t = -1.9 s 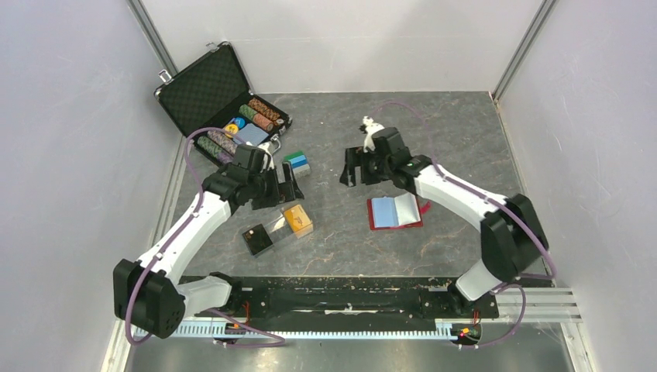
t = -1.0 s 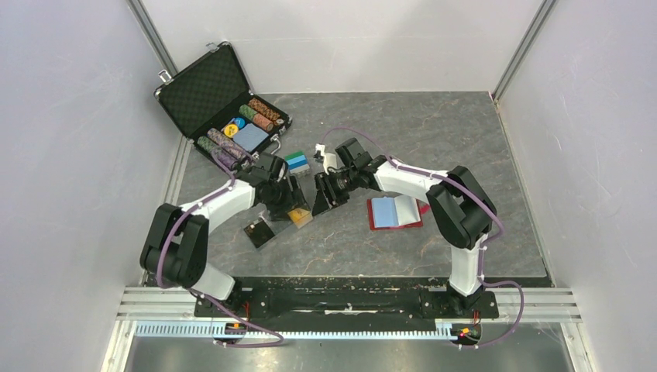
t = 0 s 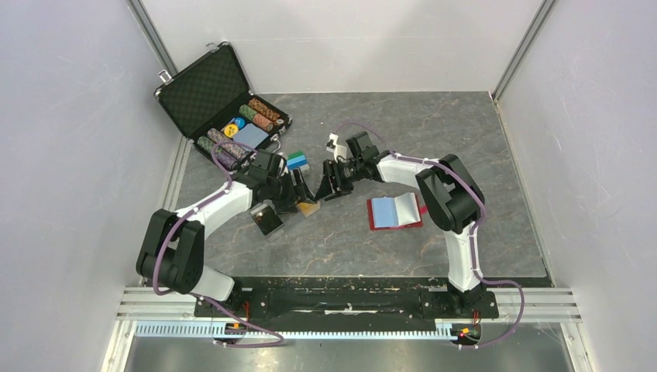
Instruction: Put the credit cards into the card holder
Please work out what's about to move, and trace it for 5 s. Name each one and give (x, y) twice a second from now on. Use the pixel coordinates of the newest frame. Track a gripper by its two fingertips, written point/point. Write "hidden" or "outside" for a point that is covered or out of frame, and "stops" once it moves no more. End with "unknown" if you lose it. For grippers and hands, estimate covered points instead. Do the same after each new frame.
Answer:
orange credit card with black stripe: (306, 202) (306, 211) (304, 214) (305, 215) (307, 214) (307, 214) (307, 214) (307, 214) (308, 215) (302, 215) (298, 216)
robot's left gripper: (298, 209)/(315, 201) (293, 213)/(310, 205) (295, 213)/(304, 209) (295, 217)/(301, 214) (300, 215)/(300, 215) (299, 217)/(302, 217) (299, 216)/(299, 216) (303, 211)/(303, 211) (314, 211)/(316, 210) (302, 208)/(314, 204) (287, 217)/(299, 211)
robot's right gripper: (317, 199)/(324, 199) (316, 212)/(318, 212) (315, 216)/(317, 216) (317, 219)/(317, 219) (318, 219)/(318, 219) (318, 219)/(318, 219) (318, 219)/(318, 219) (318, 219)/(318, 219) (318, 219)/(318, 219) (319, 218)/(319, 218) (319, 210)/(319, 210)

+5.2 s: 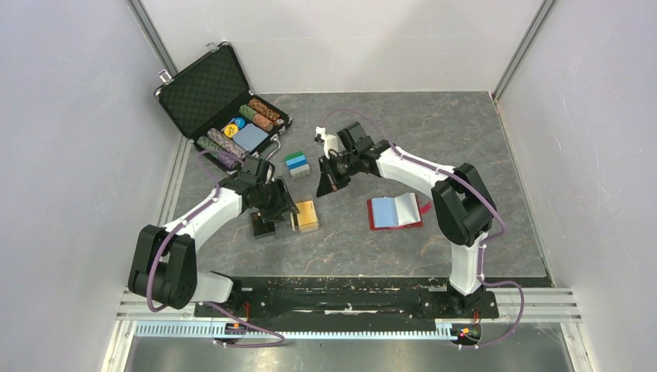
orange credit card with black stripe: (296, 217) (296, 216) (296, 216) (299, 212) (304, 201) (312, 184) (327, 171) (331, 172) (333, 174) (347, 177) (386, 187)
robot's left gripper: (284, 218)/(297, 211) (285, 225)/(296, 218) (291, 220)/(299, 215) (298, 213)/(298, 213) (299, 209)/(299, 209) (307, 180)/(307, 180) (324, 172)/(324, 172) (326, 174)/(326, 174) (330, 176)/(330, 176) (331, 181)/(335, 176) (353, 199)/(362, 194)
robot's right gripper: (317, 195)/(317, 195) (309, 204)/(309, 204) (309, 214)/(309, 214) (310, 213)/(310, 213) (311, 197)/(317, 192) (338, 176)/(349, 173) (337, 171)/(337, 171) (337, 169)/(340, 170) (338, 172)/(340, 173) (341, 173)/(341, 173) (393, 184)/(393, 184)

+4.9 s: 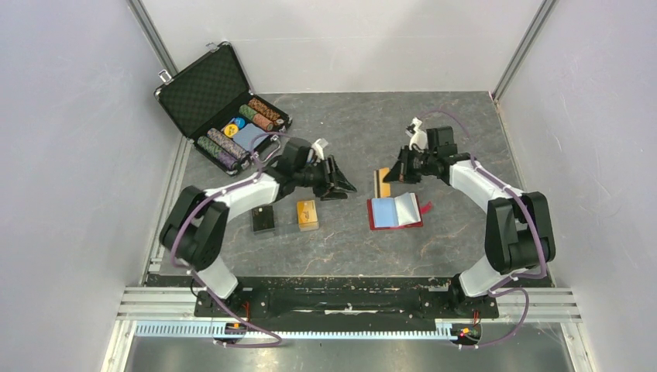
orange credit card with black stripe: (382, 183) (399, 199) (400, 204) (396, 209) (393, 213) (391, 214) (390, 215) (387, 216) (386, 217) (394, 215) (387, 219)
robot's left gripper: (347, 195)/(355, 190) (356, 214)/(364, 213) (357, 219)/(363, 218) (360, 220)/(362, 219) (360, 221)/(360, 221) (360, 221)/(360, 221) (360, 221)/(360, 221) (360, 222)/(360, 222) (361, 222)/(361, 222) stops
robot's right gripper: (383, 180)/(383, 180) (400, 196)/(400, 196) (400, 201)/(400, 201) (396, 206)/(396, 206) (394, 210)/(394, 210) (394, 214)/(394, 214) (390, 212)/(390, 212) (388, 212)/(388, 212) (384, 214)/(387, 215) (383, 211)/(396, 212) (379, 215)/(387, 216)

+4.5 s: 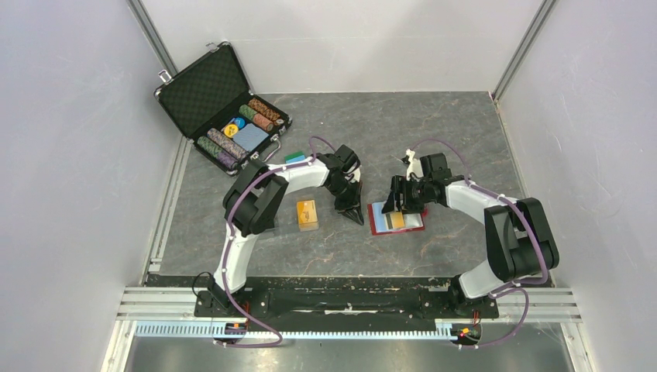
orange credit card with black stripe: (395, 215) (386, 220) (379, 222) (383, 219) stops
robot's left gripper: (362, 223)/(362, 223) (366, 223)/(366, 223) (363, 222)/(363, 222) (360, 220)/(360, 220) (359, 218)/(362, 218) (366, 214)/(371, 211) (372, 212)/(378, 210) (374, 214)/(380, 212) (370, 209)/(376, 207) (374, 208)/(380, 206) (379, 211)/(382, 209)
robot's right gripper: (383, 211)/(396, 212) (377, 215)/(385, 216) (366, 216)/(377, 218) (365, 219)/(384, 217) (372, 220)/(393, 215) (381, 219)/(392, 217) (390, 224)/(397, 223) stops

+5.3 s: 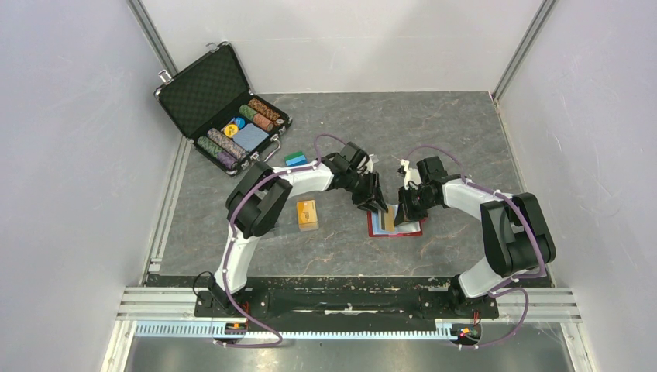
orange credit card with black stripe: (388, 218) (374, 211) (366, 206) (374, 206) stops
red card holder with clear sleeves: (394, 220) (377, 213) (364, 208) stops
robot's left gripper: (382, 212)/(387, 211) (381, 211)/(381, 211) (357, 201)/(364, 199) (377, 207)/(386, 205) (353, 187)/(361, 182) (308, 190)/(317, 184) (293, 212)/(303, 208) (303, 217)/(303, 217) stops
robot's right gripper: (394, 224)/(394, 224) (388, 223)/(390, 223) (381, 200)/(386, 200) (386, 194)/(392, 195) (372, 183)/(383, 184) (334, 193)/(346, 191) (329, 197)/(341, 196) stops

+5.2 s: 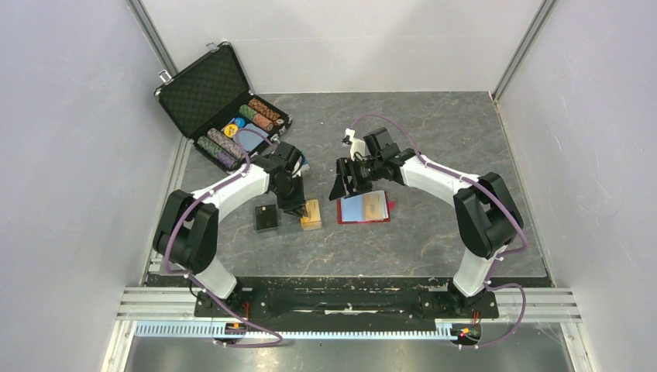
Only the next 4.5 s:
orange credit card: (310, 212) (310, 212) (311, 212) (313, 210) (314, 209) (313, 207) (322, 196) (340, 180) (348, 177) (351, 177)
robot's left gripper: (303, 215)/(306, 214) (303, 217)/(303, 217) (303, 216)/(303, 216) (307, 212)/(307, 212) (311, 209)/(315, 209) (317, 208)/(317, 208) (317, 194)/(317, 194) (344, 178)/(344, 178) (350, 178)/(350, 178) (345, 183)/(353, 180)
robot's right gripper: (330, 198)/(343, 196) (330, 198)/(343, 196) (331, 199)/(343, 197) (331, 199)/(343, 197) (331, 200)/(343, 197) (331, 200)/(344, 198) (346, 185)/(360, 184) (359, 178)/(366, 178) (358, 175)/(358, 176) (356, 173)/(356, 173)

